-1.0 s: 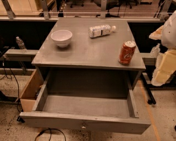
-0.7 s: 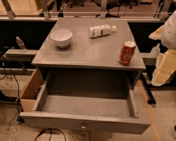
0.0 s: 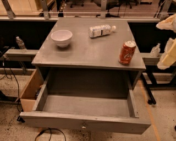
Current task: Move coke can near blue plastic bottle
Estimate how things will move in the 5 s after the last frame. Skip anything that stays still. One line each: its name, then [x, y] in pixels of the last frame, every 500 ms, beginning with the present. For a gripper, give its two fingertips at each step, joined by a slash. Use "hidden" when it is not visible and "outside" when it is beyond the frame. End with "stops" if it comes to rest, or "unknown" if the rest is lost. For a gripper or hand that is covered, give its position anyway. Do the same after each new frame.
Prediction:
red coke can: [127, 53] [127, 53] [127, 53] [127, 53] [127, 53] [127, 53] [127, 53] [127, 50] [130, 47] [134, 40] [138, 33]
robot gripper: [157, 26]/[160, 67] [157, 26]/[160, 60] [150, 32]/[151, 60] [143, 35]/[142, 60] [140, 37]/[136, 59] [134, 38]/[130, 59] [128, 40]/[125, 58] [127, 42]/[122, 54] [129, 39]/[124, 50] [133, 32]/[128, 43] [136, 25]/[132, 36]

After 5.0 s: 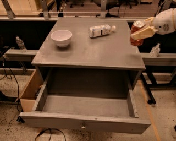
red coke can: [138, 33] [133, 24] [126, 16] [124, 16] [122, 20] [117, 25] [114, 28] [112, 29] [111, 29] stops
robot gripper: [136, 25]/[132, 36] [132, 17]/[127, 26] [125, 11]/[120, 19] [123, 11]/[118, 18] [121, 15]/[115, 21] [117, 20]/[111, 26] [113, 23]/[108, 29] [112, 24]/[107, 29] [111, 24]/[106, 29] [111, 23]/[104, 30] [110, 22]/[102, 32]

